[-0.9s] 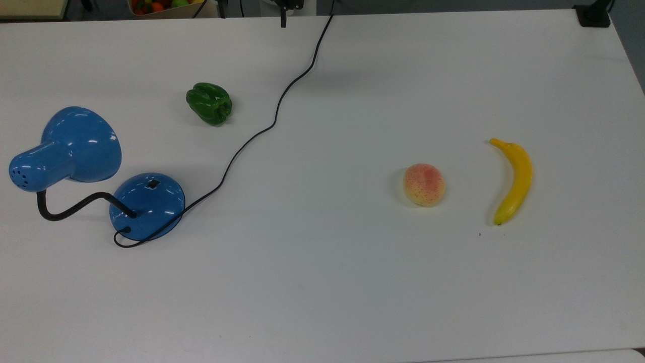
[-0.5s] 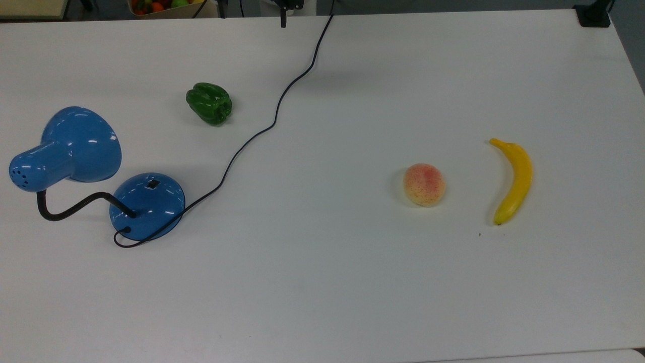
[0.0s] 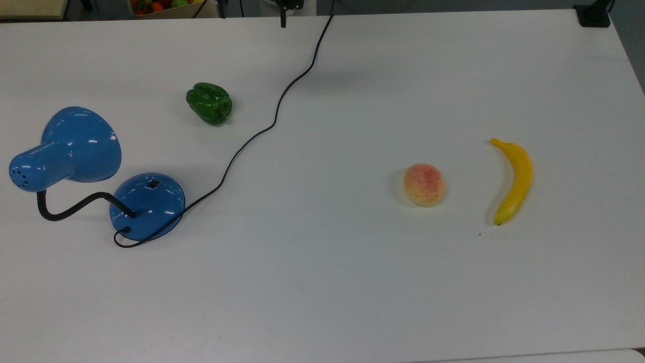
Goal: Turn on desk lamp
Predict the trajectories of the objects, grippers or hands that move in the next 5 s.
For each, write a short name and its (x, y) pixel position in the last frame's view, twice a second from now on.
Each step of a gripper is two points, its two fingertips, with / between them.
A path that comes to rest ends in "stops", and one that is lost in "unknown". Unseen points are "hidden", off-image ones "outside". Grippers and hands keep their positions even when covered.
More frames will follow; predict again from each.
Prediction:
gripper: (225, 14)/(279, 22) (235, 20)/(270, 25) (252, 25)/(253, 25) (251, 25)/(251, 25) (208, 31)/(208, 31) (171, 46)/(171, 46) (183, 87)/(183, 87) (176, 123)/(177, 124) (168, 153)/(168, 153) (156, 173)/(156, 174) (151, 181)/(152, 181)

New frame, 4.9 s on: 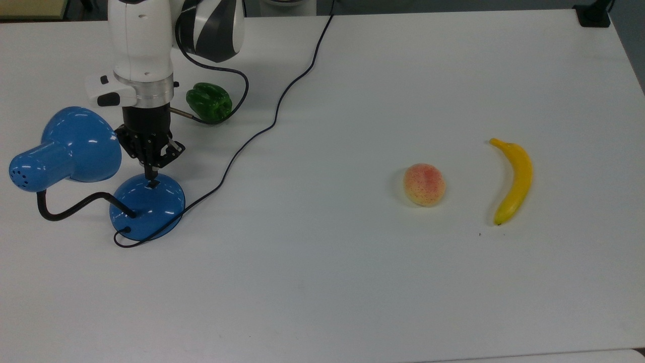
gripper: (151, 180)/(151, 180) (149, 183)/(150, 183) (147, 187)/(147, 187) (147, 188)/(148, 188) (147, 188)/(147, 188) (146, 192)/(146, 192) (146, 192)/(146, 192) (156, 171)/(156, 171) (203, 123)/(203, 123) (241, 57)/(242, 57) (237, 24)/(253, 26)

